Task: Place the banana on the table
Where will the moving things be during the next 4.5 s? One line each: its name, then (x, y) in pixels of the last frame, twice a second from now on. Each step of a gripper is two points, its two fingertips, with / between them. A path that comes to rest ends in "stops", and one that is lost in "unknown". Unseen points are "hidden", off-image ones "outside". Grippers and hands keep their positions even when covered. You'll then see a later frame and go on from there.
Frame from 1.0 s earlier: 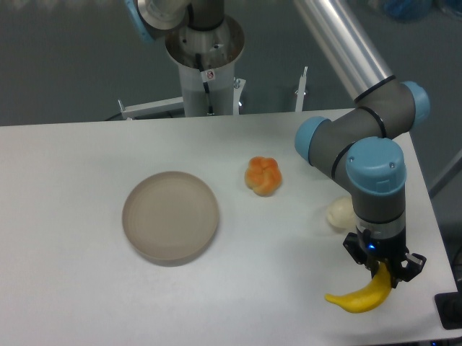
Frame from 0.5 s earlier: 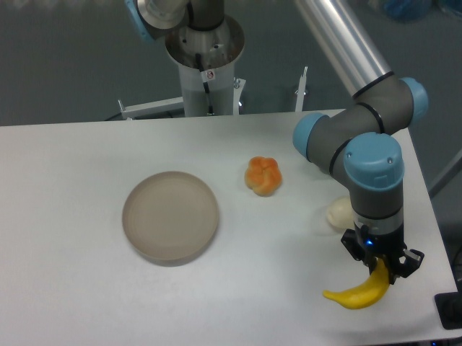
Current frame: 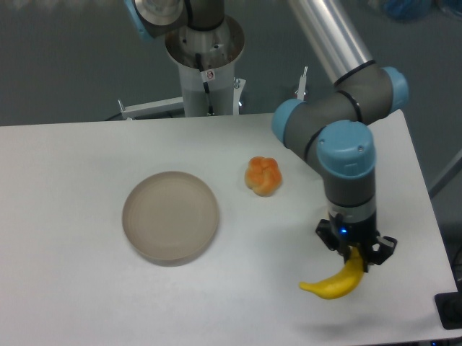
yellow banana: (345, 275) (310, 283) (295, 282) (280, 281) (265, 280) stops
gripper: (366, 266)/(350, 261) (325, 270)/(309, 267) (302, 276)/(287, 275) (287, 268)/(273, 266) (280, 268)/(266, 266) (276, 267)/(262, 265) (275, 267)/(261, 264) (278, 267)/(259, 264) (294, 267)/(254, 261) (332, 272)/(289, 264)

